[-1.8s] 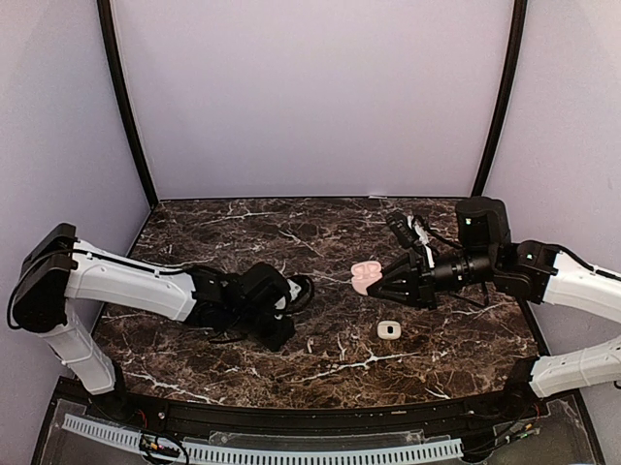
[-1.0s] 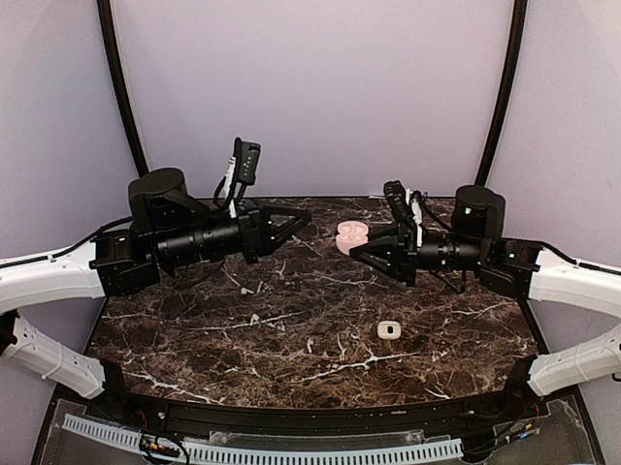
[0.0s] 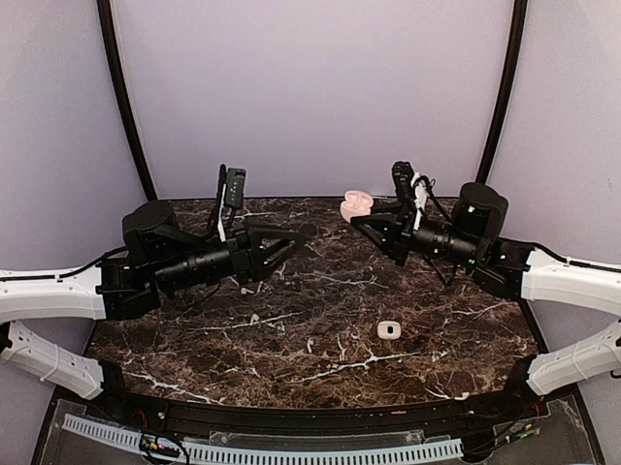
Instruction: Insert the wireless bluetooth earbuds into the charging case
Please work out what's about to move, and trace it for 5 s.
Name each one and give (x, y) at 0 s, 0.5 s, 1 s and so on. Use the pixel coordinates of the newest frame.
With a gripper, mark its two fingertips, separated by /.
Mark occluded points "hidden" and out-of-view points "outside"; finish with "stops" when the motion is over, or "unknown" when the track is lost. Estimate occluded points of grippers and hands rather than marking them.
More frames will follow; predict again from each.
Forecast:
pink charging case: (356, 206) (378, 205) (398, 204) (398, 208) (398, 212) (398, 214) (399, 214) (400, 213) (400, 213) (396, 212) (388, 228)
robot's left gripper: (296, 232)/(304, 237) (322, 298)/(338, 316) (413, 337)/(418, 360) (449, 378)/(450, 394) (462, 385)/(462, 401) (466, 382)/(466, 394) (469, 377)/(470, 391) (455, 376)/(456, 382) (372, 362)/(374, 367) (313, 330)/(316, 335) (288, 317)/(292, 321)
robot's right gripper: (351, 221)/(355, 215) (370, 220)/(374, 216) (394, 215)/(398, 213) (395, 221)/(398, 219) (396, 222)/(399, 220) (395, 224)/(399, 222) (396, 224)/(399, 222) (397, 223)/(400, 221) (397, 223)/(400, 221) (394, 222)/(397, 220) (387, 235)/(389, 233)

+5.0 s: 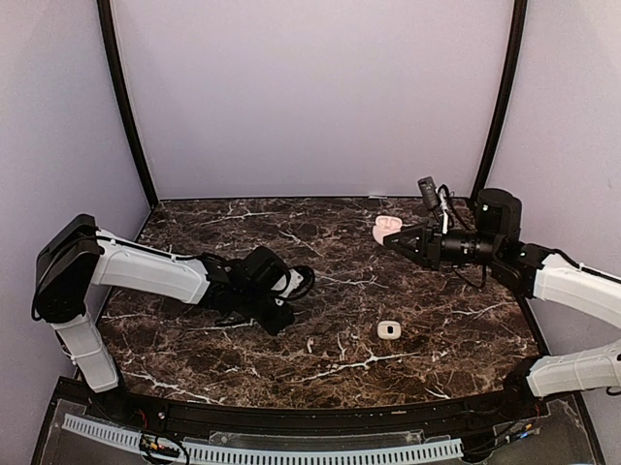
pink charging case: (387, 230) (370, 267) (364, 290) (366, 294) (367, 294) (367, 294) (367, 294) (365, 293) (362, 293) (352, 286) (338, 278)
robot's left gripper: (288, 317)/(292, 321) (282, 328)/(290, 335) (285, 311)/(297, 322) (279, 322)/(289, 332) (283, 324)/(290, 332) (282, 326)/(288, 333) (283, 328)/(287, 332) (283, 327)/(286, 330) (284, 291)/(288, 294) (290, 255)/(293, 259) (308, 250)/(311, 255)
robot's right gripper: (385, 240)/(387, 238) (363, 285)/(364, 281) (364, 300)/(365, 295) (367, 305)/(368, 299) (367, 305)/(369, 300) (367, 305)/(369, 299) (367, 305)/(368, 299) (366, 307)/(368, 302) (363, 306)/(364, 300) (350, 300)/(352, 294) (335, 291)/(337, 283)

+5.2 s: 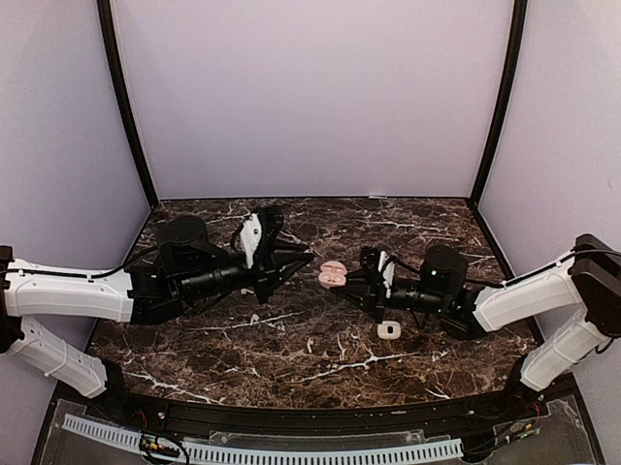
pink charging case: (332, 275) (327, 274) (322, 277) (320, 276) (319, 274) (319, 272) stops
pale pink earbud: (312, 252) (315, 261) (321, 268) (318, 267) (315, 266) (315, 266) (314, 266) (312, 269) stops
robot's left gripper: (309, 250)/(312, 256) (317, 260)/(319, 267) (321, 266)/(324, 273) (316, 261)/(318, 267) (316, 265)/(318, 271) (316, 265)/(318, 271) (314, 265)/(317, 272) (312, 265)/(316, 275) stops
robot's right gripper: (331, 289)/(334, 280) (323, 287)/(326, 277) (317, 292)/(319, 282) (316, 291)/(318, 282) stops

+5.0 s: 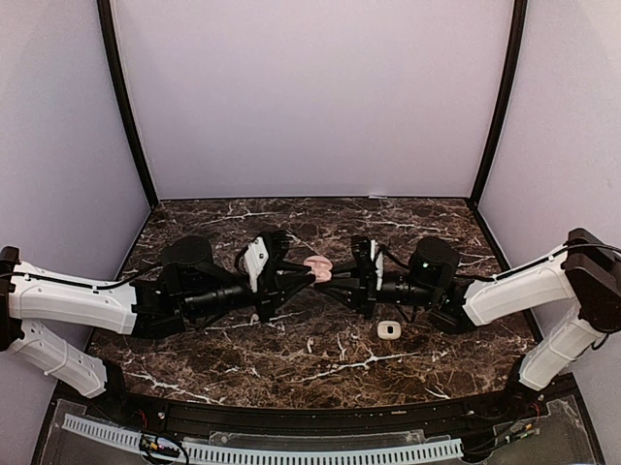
pink charging case: (317, 269) (316, 267) (315, 271) (316, 266) (317, 258) (318, 258) (318, 258) (319, 259) (328, 257) (348, 255) (353, 258)
pale pink earbud: (312, 271) (312, 269) (314, 273) (313, 267) (312, 258) (312, 255) (311, 252) (305, 250) (280, 291) (262, 242) (261, 240)
robot's left gripper: (310, 269)/(313, 275) (308, 267)/(311, 271) (303, 259)/(310, 271) (291, 248)/(306, 270) (294, 239)/(324, 266) (291, 239)/(323, 262) (280, 236)/(312, 259) (275, 234)/(307, 256) (280, 247)/(300, 264) (238, 248)/(258, 251) (249, 229)/(265, 228)
robot's right gripper: (315, 287)/(317, 277) (315, 285)/(317, 276) (313, 288)/(315, 278) (313, 281)/(315, 272) (316, 272)/(320, 264) (316, 273)/(319, 265) (316, 272)/(320, 264) (317, 273)/(321, 265) (323, 267)/(327, 259) (346, 265)/(350, 259) (352, 268)/(356, 263)

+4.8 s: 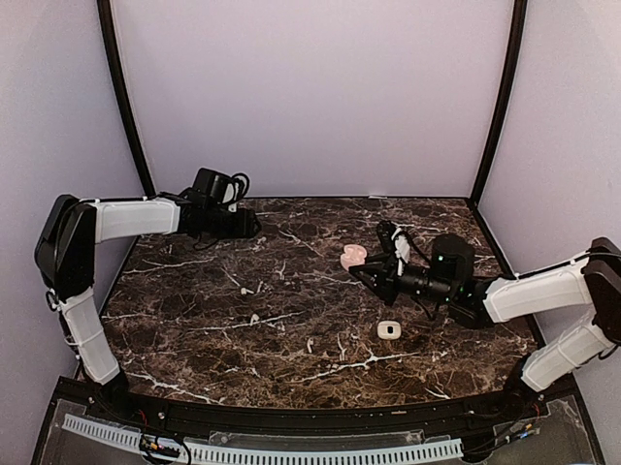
pale pink earbud: (261, 240) (261, 240) (261, 241) hidden (229, 282) (229, 282) (228, 282) (229, 283) (231, 285) stops
robot's left gripper: (241, 229)/(260, 228) (256, 228)/(271, 230) (260, 233)/(272, 236) (255, 244)/(259, 245) (228, 275)/(237, 277) (226, 275)/(236, 278) (227, 277)/(235, 279) (231, 279)/(236, 281) (229, 279)/(239, 282) (226, 285)/(236, 287) (229, 285)/(235, 287)

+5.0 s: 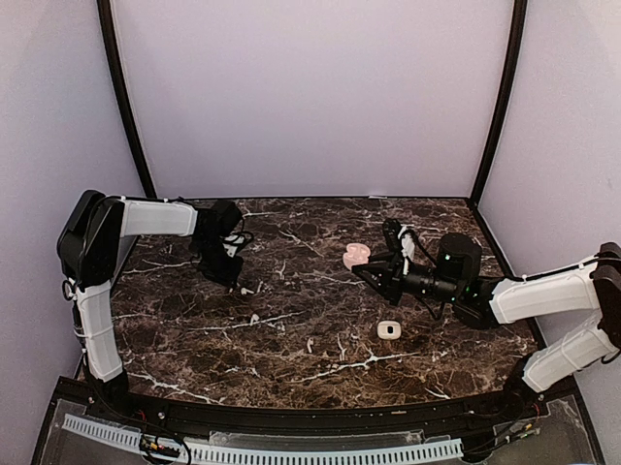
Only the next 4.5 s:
pink charging case: (356, 257) (356, 258) (346, 243) (322, 233) (302, 236) (296, 241) (296, 241) (298, 239) stops
pale pink earbud: (231, 288) (232, 288) (240, 231) (253, 205) (273, 211) (288, 222) stops
robot's left gripper: (229, 285)/(235, 287) (232, 285)/(236, 286) (241, 249)/(244, 250) (253, 202)/(256, 203) (272, 209)/(274, 211) (290, 226)/(292, 229) (293, 229)/(295, 232) (292, 229)/(295, 232) (292, 227)/(295, 229) (294, 224)/(296, 227)
robot's right gripper: (354, 268)/(358, 262) (354, 269)/(358, 263) (352, 266)/(355, 260) (322, 240)/(325, 235) (298, 250)/(300, 245) (294, 256)/(296, 249) (294, 255)/(296, 248) (295, 253)/(297, 246) (295, 251)/(297, 244) (295, 247)/(297, 240)

